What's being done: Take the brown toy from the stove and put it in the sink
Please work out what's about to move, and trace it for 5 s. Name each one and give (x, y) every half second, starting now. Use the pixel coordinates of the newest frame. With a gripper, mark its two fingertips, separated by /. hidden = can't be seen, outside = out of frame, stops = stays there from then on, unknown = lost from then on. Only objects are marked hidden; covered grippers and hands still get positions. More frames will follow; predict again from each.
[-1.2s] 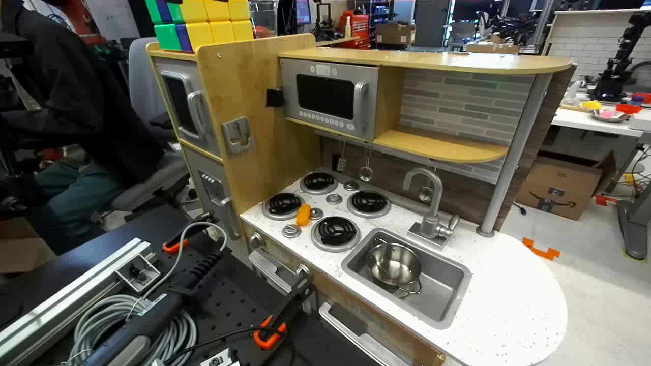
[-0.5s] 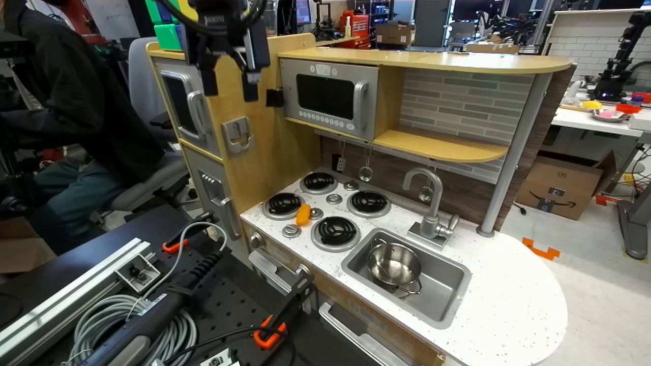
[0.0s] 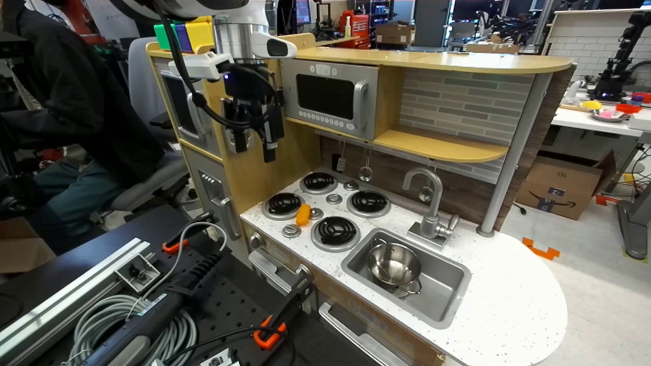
orange-brown toy drumstick: (303, 215) (303, 215) (303, 215) (303, 215) (303, 215) (303, 215) (303, 215) (303, 214) (303, 205) (324, 201) (365, 227)
gripper: (270, 160)/(244, 152) (275, 160)/(246, 152) (282, 168)/(261, 152) (310, 192)/(291, 176) (318, 199)/(297, 185) (316, 212)/(295, 199) (315, 225)/(295, 211) (312, 221)/(301, 213) (308, 213)/(303, 209) (332, 197)/(327, 191) (369, 241)/(366, 234)

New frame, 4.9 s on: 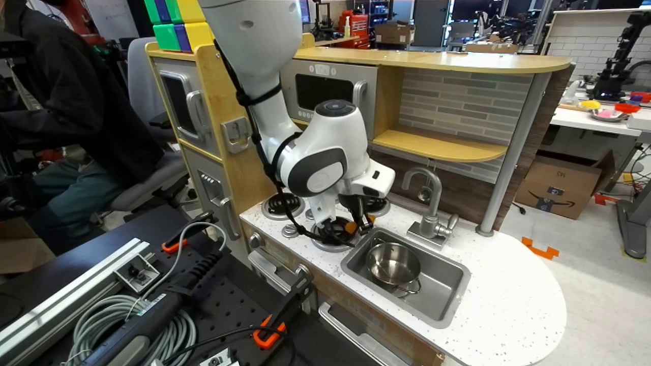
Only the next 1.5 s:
orange-brown toy drumstick: (359, 224) (382, 238) (396, 260) (395, 276)
gripper: (363, 231)/(359, 224) (380, 248)/(380, 240) (392, 269)/(395, 261) (387, 276)/(395, 261)

